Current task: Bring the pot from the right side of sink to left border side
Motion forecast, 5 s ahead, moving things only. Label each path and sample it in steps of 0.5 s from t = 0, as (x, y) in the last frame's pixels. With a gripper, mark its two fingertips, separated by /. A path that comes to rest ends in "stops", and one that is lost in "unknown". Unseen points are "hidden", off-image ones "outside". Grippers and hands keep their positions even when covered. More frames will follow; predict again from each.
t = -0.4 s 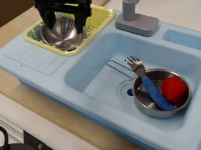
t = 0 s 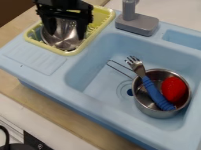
small steel pot with wire handle: (160, 92) (160, 92) (160, 92) (160, 92) (160, 92) (160, 92) (160, 93) (157, 98) (156, 99) (152, 84) (135, 70)
fork with blue handle: (150, 85) (150, 85) (150, 85) (150, 86) (151, 87) (151, 89) (153, 90) (153, 90) (152, 89) (148, 72) (131, 57)
red toy strawberry: (174, 89) (174, 89) (174, 89) (174, 89) (174, 89) (174, 89) (174, 90) (171, 102) (169, 104) (166, 87) (151, 71)
black robot gripper: (51, 35)/(81, 40) (76, 48)/(105, 56) (101, 62)/(129, 73) (113, 77)/(142, 88) (117, 82)/(146, 94) (114, 91)/(143, 101) (118, 96)/(142, 103) (124, 99)/(133, 103) (125, 96)/(131, 99) (120, 83)/(126, 85) (102, 71)/(110, 72)

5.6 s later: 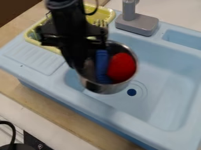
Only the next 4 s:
small steel pot with wire handle: (105, 66) (78, 60) (61, 55) (52, 53) (48, 53) (45, 54) (43, 54) stops
fork with blue handle: (102, 53) (72, 47) (54, 44) (46, 42) (43, 43) (41, 44) (39, 45) stops
red toy strawberry: (122, 67) (94, 58) (76, 51) (67, 47) (64, 48) (61, 48) (59, 48) stops
black robot gripper: (73, 68)/(80, 69) (47, 67)/(54, 67) (33, 66)/(40, 64) (25, 66)/(33, 63) (19, 66)/(35, 61) (13, 66)/(39, 60) (18, 62)/(50, 56) (37, 53)/(72, 49) (57, 44)/(94, 43)

